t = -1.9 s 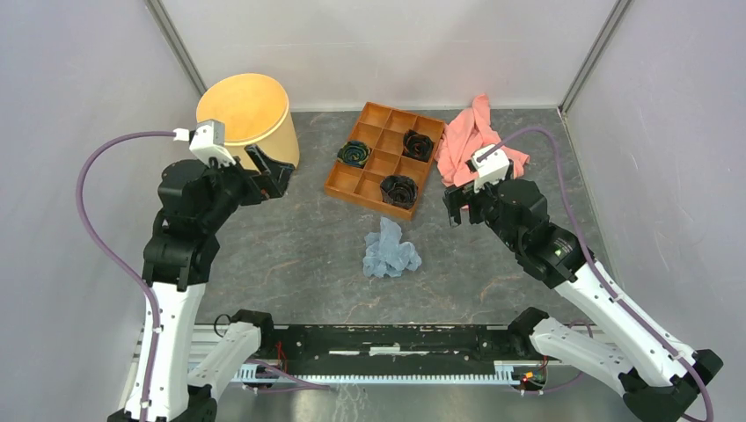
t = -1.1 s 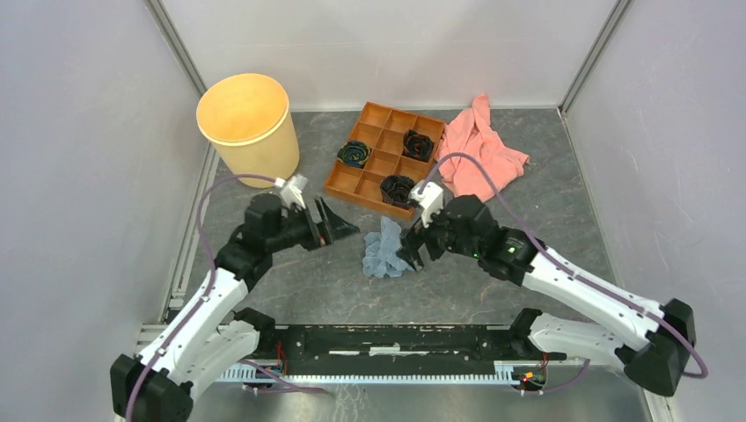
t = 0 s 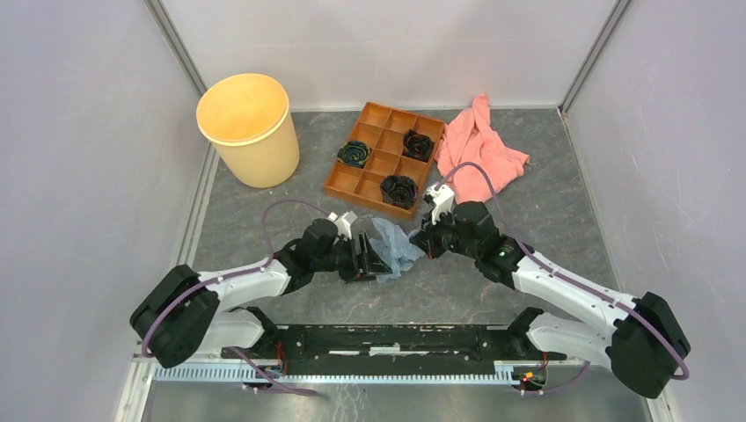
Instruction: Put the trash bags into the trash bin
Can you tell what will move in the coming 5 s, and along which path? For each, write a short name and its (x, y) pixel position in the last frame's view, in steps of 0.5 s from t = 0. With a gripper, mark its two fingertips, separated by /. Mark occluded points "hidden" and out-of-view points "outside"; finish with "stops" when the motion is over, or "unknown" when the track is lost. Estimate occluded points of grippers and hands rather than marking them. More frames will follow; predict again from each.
robot's left gripper: (377, 276)/(391, 271) (383, 272)/(390, 270) (374, 271)/(388, 266) (373, 261)/(373, 261) (364, 254)/(380, 251) (374, 264)/(389, 259) (370, 260)/(370, 260) (346, 269)/(346, 269) (329, 260)/(329, 260) (313, 247)/(334, 237) (336, 262)/(359, 258)
robot's right gripper: (410, 239)/(410, 239) (397, 239)/(415, 220) (403, 238)/(403, 238) (412, 237)/(412, 237) (414, 241)/(414, 241) (404, 242)/(404, 242) (424, 237)/(424, 237) (456, 234)/(456, 234) (465, 233)/(465, 233) (444, 232)/(454, 226) (450, 232)/(475, 221)

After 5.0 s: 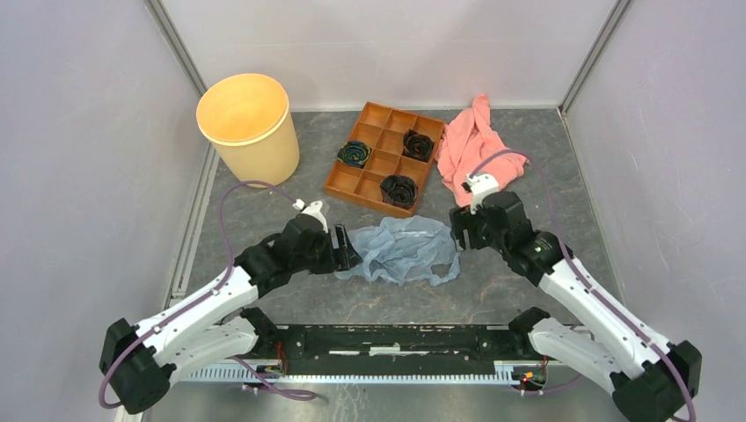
blue plastic trash bag: (401, 251) (400, 251) (399, 248) (396, 236) (416, 85) (390, 211) (356, 121) (383, 139) (386, 115) (391, 153) (355, 195)
robot's left gripper: (336, 262)/(360, 258) (346, 258)/(352, 257) (352, 259)/(353, 259) (354, 240)/(354, 240) (313, 136)/(313, 136) (344, 207)/(344, 207) (335, 198)/(335, 198) (341, 107)/(341, 107) (318, 245)/(318, 245) (295, 170)/(295, 170) (284, 173)/(284, 173)
robot's right gripper: (452, 233)/(477, 223) (445, 273)/(468, 277) (437, 266)/(454, 272) (462, 237)/(462, 237) (517, 132)/(517, 132) (429, 206)/(429, 206) (422, 197)/(422, 197) (454, 111)/(454, 111) (426, 261)/(426, 261) (487, 162)/(487, 162) (415, 180)/(415, 180)

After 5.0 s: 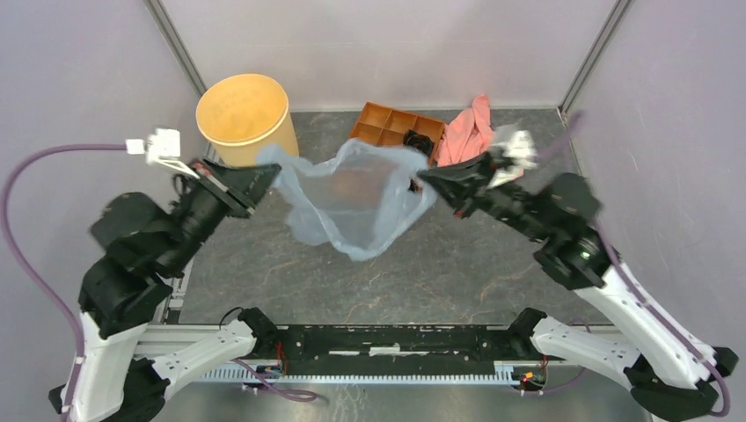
blue plastic trash bag: (352, 198) (339, 238) (328, 260) (331, 261) (340, 240) (354, 235) (353, 238) (360, 239) (424, 239) (457, 239) (456, 239)
robot's left gripper: (283, 165)/(283, 165) (298, 245)/(298, 245) (274, 213)/(274, 213) (328, 182)/(328, 182) (366, 192)/(366, 192) (369, 192)/(369, 192) (372, 193)/(372, 193) (335, 176)/(365, 174) (279, 128)/(315, 121) (267, 117)/(295, 116) (268, 125)/(279, 124)
robot's right gripper: (418, 171)/(418, 171) (415, 243)/(415, 243) (408, 206)/(408, 206) (382, 193)/(382, 193) (372, 207)/(372, 206) (364, 206)/(369, 197) (352, 209)/(363, 196) (381, 210)/(381, 210) (437, 206)/(437, 206) (447, 214)/(447, 214) (443, 215)/(443, 215)

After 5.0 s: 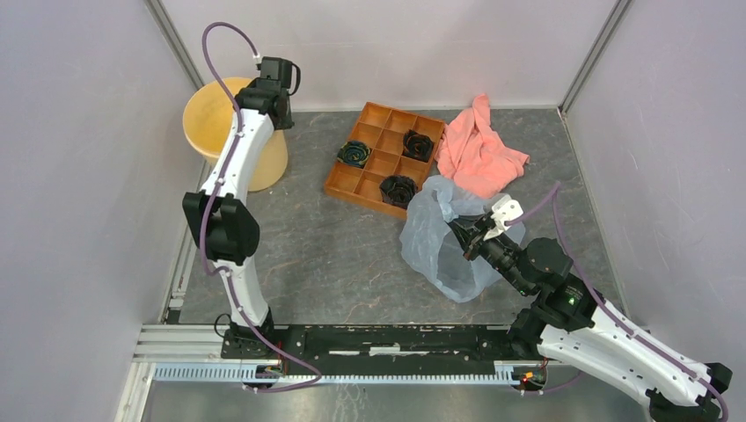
blue plastic trash bag: (456, 239) (442, 232) (422, 211) (443, 174) (502, 161) (372, 148) (365, 130) (352, 160) (336, 190) (348, 179) (358, 191)
yellow trash bin: (235, 133) (241, 174) (297, 205) (329, 219) (355, 223) stops
robot's left gripper: (270, 126)/(277, 126) (278, 162)/(278, 162) (334, 209)/(334, 209) (365, 230)/(372, 233) (348, 216)/(371, 230) (276, 208)/(293, 226) (261, 205)/(280, 217) (289, 182)/(319, 183) (242, 191)/(266, 190) (262, 201)/(291, 198) (351, 218)/(372, 219)
robot's right gripper: (443, 215)/(443, 215) (435, 208)/(435, 208) (442, 169)/(442, 169) (472, 144)/(472, 144) (457, 104)/(457, 104) (296, 125)/(296, 125) (424, 119)/(424, 119) (366, 165)/(366, 165) (370, 140)/(370, 140) (393, 148)/(393, 148) (373, 155)/(373, 155)

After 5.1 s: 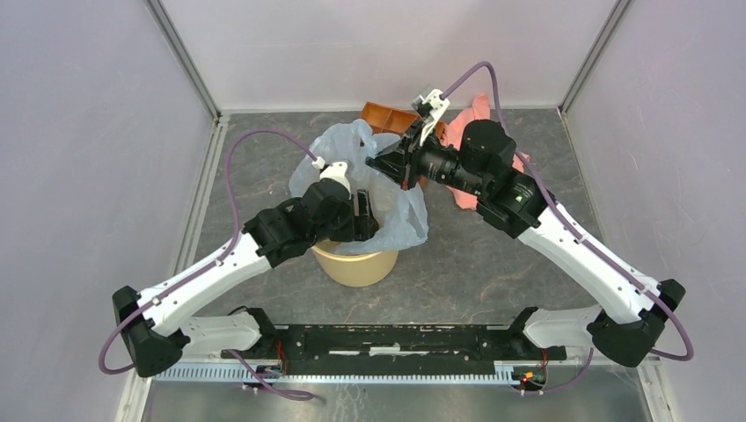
blue plastic trash bag: (361, 195) (364, 194) (362, 199) (367, 208) (367, 215) (363, 218) (364, 217) (364, 215) (361, 214) (353, 214) (348, 214)
robot's left gripper: (350, 224)/(376, 225) (304, 177)/(338, 177) (312, 150)/(332, 144) (354, 209)/(357, 209) (335, 208)/(357, 208) (315, 207)/(330, 202) (332, 189)/(344, 175) (337, 180)/(337, 180) (323, 184)/(323, 184) (296, 211)/(296, 211) (272, 222)/(272, 222)
robot's right gripper: (368, 158)/(368, 158) (379, 173)/(379, 173) (376, 173)/(376, 173) (368, 175)/(368, 175) (352, 197)/(352, 197) (343, 205)/(343, 205) (340, 202)/(340, 202) (342, 205)/(351, 196) (363, 194)/(384, 169) (375, 173)/(375, 173) (385, 164)/(387, 163)

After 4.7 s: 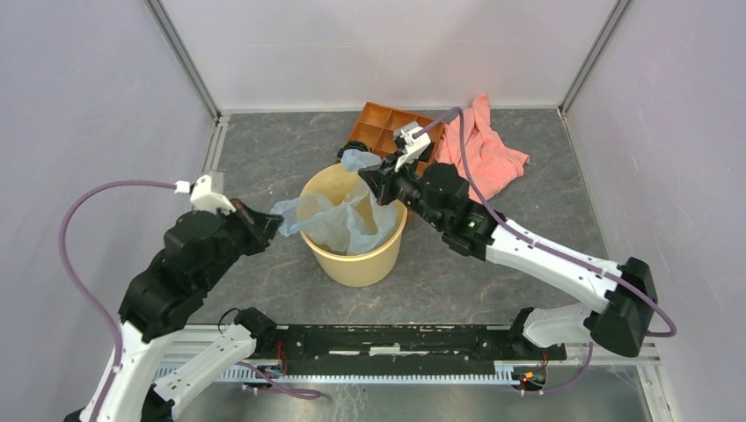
blue plastic trash bag: (349, 213) (347, 214) (349, 213) (354, 212) (356, 212) (355, 211) (351, 217) (350, 222) (348, 226) (347, 228) (343, 229)
robot's left gripper: (282, 216)/(282, 216) (264, 225)/(264, 225) (256, 231)/(274, 222) (281, 236)/(300, 208) (309, 228)/(320, 202) (307, 211)/(307, 211) (285, 254)/(285, 254) (271, 271)/(271, 271) (274, 263)/(274, 263) (259, 263)/(259, 263) (244, 255)/(244, 255)
robot's right gripper: (362, 168)/(362, 168) (391, 179)/(398, 174) (393, 202)/(415, 188) (399, 207)/(413, 199) (395, 206)/(408, 199) (399, 204)/(407, 200) (402, 217)/(411, 211) (412, 231)/(414, 230) (416, 237)/(419, 235) (416, 252)/(421, 247) (418, 252)/(419, 252)

